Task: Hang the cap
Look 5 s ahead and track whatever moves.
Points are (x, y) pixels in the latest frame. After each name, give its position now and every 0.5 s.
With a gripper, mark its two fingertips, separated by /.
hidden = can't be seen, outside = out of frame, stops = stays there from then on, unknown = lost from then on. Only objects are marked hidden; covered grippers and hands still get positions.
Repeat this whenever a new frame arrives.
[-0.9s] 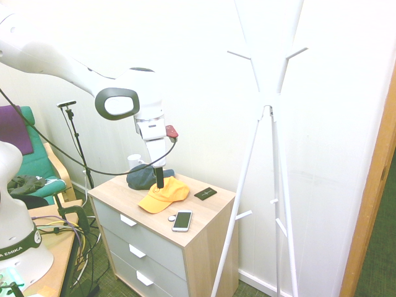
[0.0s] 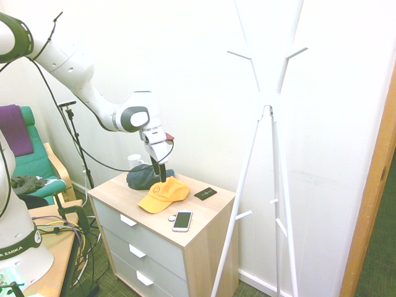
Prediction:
yellow smiley cap: (165, 194) (165, 194) (165, 194) (165, 195) (165, 195) (165, 196) (166, 197) (177, 188) (196, 163) (204, 122) (206, 79)
gripper: (163, 180)/(157, 173) (169, 175)/(162, 170) (176, 177)/(168, 172) (176, 180)/(168, 176) (177, 180)/(170, 176) (176, 180)/(172, 178) (175, 180)/(174, 180) (179, 170)/(178, 170) (190, 141)/(189, 141) (198, 94)/(197, 96) (196, 54)/(196, 56)

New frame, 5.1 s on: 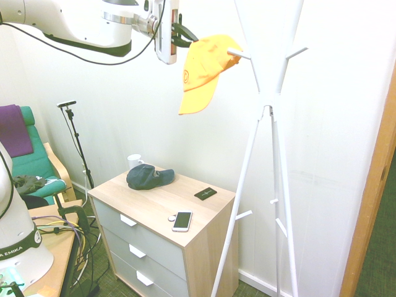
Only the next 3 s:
yellow smiley cap: (206, 71) (203, 45) (215, 74) (218, 86) (224, 91) (232, 95) (228, 96)
gripper: (194, 43)/(194, 45) (191, 14)/(191, 17) (201, 44)/(201, 46) (201, 61)/(200, 63) (200, 65)/(199, 69) (199, 65)/(197, 75) (196, 71)/(188, 83)

